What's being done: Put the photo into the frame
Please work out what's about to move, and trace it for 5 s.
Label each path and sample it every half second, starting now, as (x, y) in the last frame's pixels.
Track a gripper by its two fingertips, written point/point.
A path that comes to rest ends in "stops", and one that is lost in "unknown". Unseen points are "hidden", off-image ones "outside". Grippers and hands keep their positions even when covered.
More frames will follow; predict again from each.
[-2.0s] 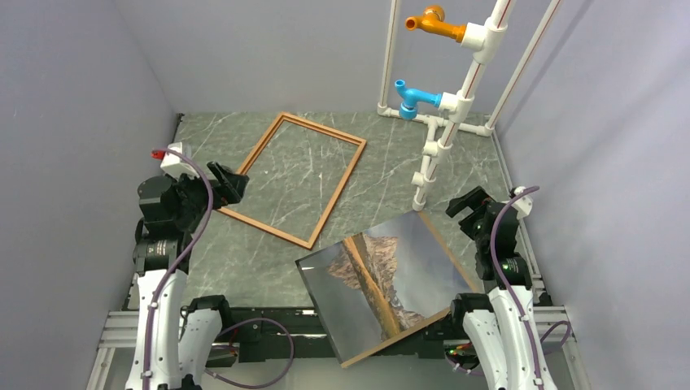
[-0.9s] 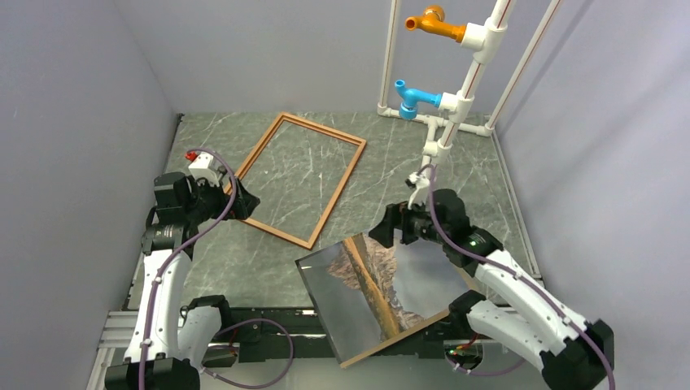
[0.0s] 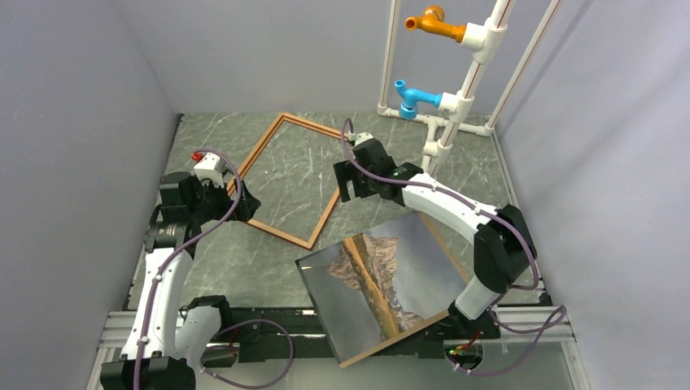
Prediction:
wooden picture frame: (292, 178) (292, 178) (292, 178) (292, 178) (292, 178) (292, 178) (292, 178) (292, 178) (290, 181) (288, 186) (307, 178)
white pipe stand with taps: (455, 99) (455, 99) (473, 100) (486, 102) (497, 105) stops
robot's right gripper: (342, 192)/(369, 184) (365, 187)/(393, 184) (384, 192)/(412, 190) (403, 194)/(433, 195) (413, 194)/(443, 198) (393, 202)/(423, 205) (356, 211)/(384, 212) (327, 207)/(351, 209) (325, 208)/(336, 208) (336, 196)/(338, 196) (360, 189)/(363, 189)

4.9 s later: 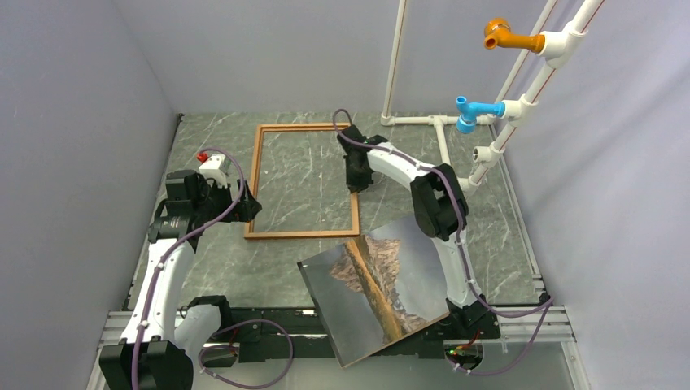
wooden picture frame: (304, 180) (318, 172) (318, 173) (315, 170) stops
robot's left gripper: (233, 204)/(260, 206) (233, 204)/(260, 206) (233, 204)/(260, 206) (233, 204)/(260, 206) (233, 204)/(260, 206) (226, 211)/(255, 210) (266, 240)/(291, 236) (296, 258)/(320, 251) (307, 269)/(330, 261) stops
robot's right gripper: (354, 192)/(357, 192) (363, 188)/(378, 188) (369, 209)/(381, 209) (366, 209)/(369, 209) (361, 204)/(365, 205) (366, 206)/(384, 208) (387, 233)/(410, 237) (418, 233)/(443, 243) (428, 231)/(455, 242) (429, 231)/(456, 242) (413, 234)/(437, 244)

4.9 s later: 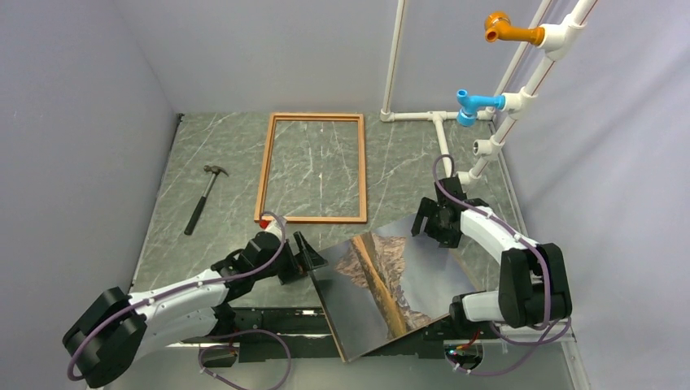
clear plastic sheet: (390, 282) (390, 282) (390, 282) (390, 282) (390, 282) (388, 281) (385, 281) (374, 281) (360, 282) (347, 283) (344, 284)
robot's left gripper: (307, 272)/(326, 261) (305, 270)/(324, 260) (312, 265)/(331, 256) (312, 268)/(330, 258) (312, 268)/(330, 257) (307, 269)/(326, 258) (306, 270)/(324, 258) (299, 269)/(316, 258) (273, 275)/(296, 261) (259, 279)/(286, 266) (274, 252)/(304, 254)
robot's right gripper: (414, 234)/(439, 244) (408, 236)/(431, 245) (422, 232)/(448, 241) (432, 232)/(459, 243) (432, 226)/(458, 238) (421, 225)/(446, 235) (419, 225)/(443, 233) (400, 238)/(422, 246) (392, 231)/(414, 237) (385, 216)/(408, 222) (396, 224)/(421, 230)

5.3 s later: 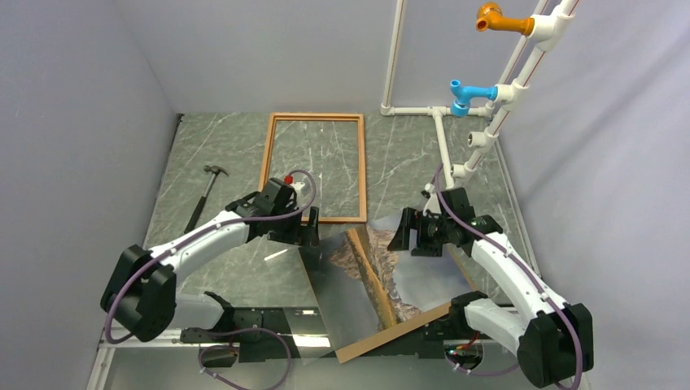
robot's left gripper: (292, 240)/(319, 244) (295, 242)/(319, 245) (286, 248)/(312, 251) (286, 251)/(310, 254) (282, 245)/(309, 248) (292, 242)/(317, 247) (295, 250)/(319, 255) (294, 264)/(317, 265) (295, 278)/(316, 275) (303, 285)/(319, 280) (304, 290)/(313, 286)
robot's right gripper: (388, 248)/(410, 253) (363, 295)/(383, 292) (359, 322)/(381, 317) (359, 327)/(382, 321) (360, 330)/(382, 324) (366, 335)/(389, 329) (369, 323)/(397, 318) (375, 289)/(402, 289) (374, 276)/(400, 275) (368, 265)/(393, 263) (384, 254)/(411, 256)

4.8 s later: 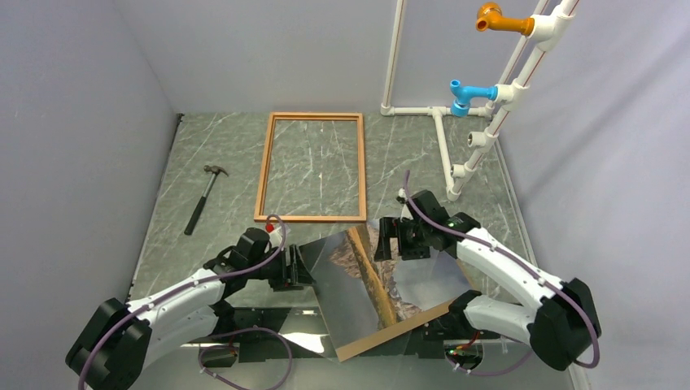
clear plastic sheet: (353, 288) (356, 289) (358, 289) (363, 290) (369, 291) (372, 292) (376, 293) (381, 294) (382, 294) (375, 292) (362, 286)
robot's left gripper: (303, 287)/(316, 283) (310, 287)/(310, 287) (319, 268)/(319, 268) (319, 254)/(337, 254) (335, 239)/(350, 239) (350, 236)/(353, 236) (350, 238)/(355, 238) (355, 243)/(363, 243) (362, 245)/(368, 245) (368, 255)/(370, 254) (345, 232)/(345, 232)
robot's right gripper: (376, 258)/(402, 257) (390, 255)/(418, 259) (390, 254)/(418, 259) (391, 255)/(419, 260) (395, 276)/(422, 285) (394, 277)/(421, 286) (393, 272)/(420, 282) (392, 270)/(419, 279) (392, 268)/(419, 276) (393, 265)/(420, 273) (392, 262)/(420, 269)

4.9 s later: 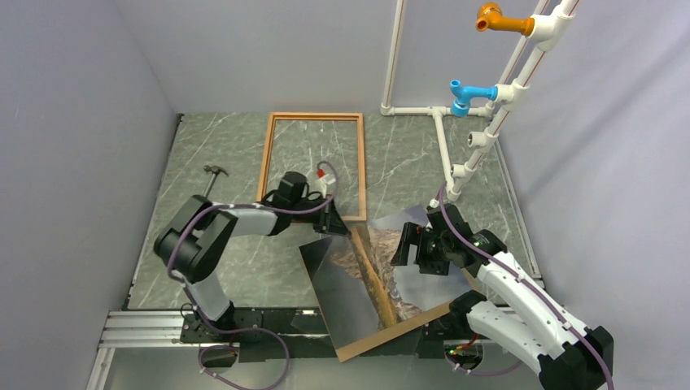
clear plastic sheet: (364, 287) (341, 277) (333, 272) (332, 271) (334, 270) (336, 270) (344, 266) (345, 266) (349, 259) (360, 248) (372, 242)
robot's left gripper: (351, 234)/(351, 234) (311, 221)/(311, 221) (273, 218)/(298, 215) (275, 257)/(294, 250) (280, 255)/(294, 250) (284, 253)/(296, 247) (287, 251)/(298, 246) (288, 252)/(301, 246) (279, 252)/(297, 246) (278, 218)/(298, 218) (310, 211)/(328, 220)
robot's right gripper: (393, 262)/(420, 269) (388, 261)/(415, 267) (383, 257)/(411, 262) (382, 243)/(406, 249) (377, 237)/(395, 244) (371, 237)/(385, 244) (372, 232)/(379, 237) (372, 240)/(373, 241) (386, 214)/(386, 214) (406, 201)/(406, 201) (428, 199)/(428, 199)

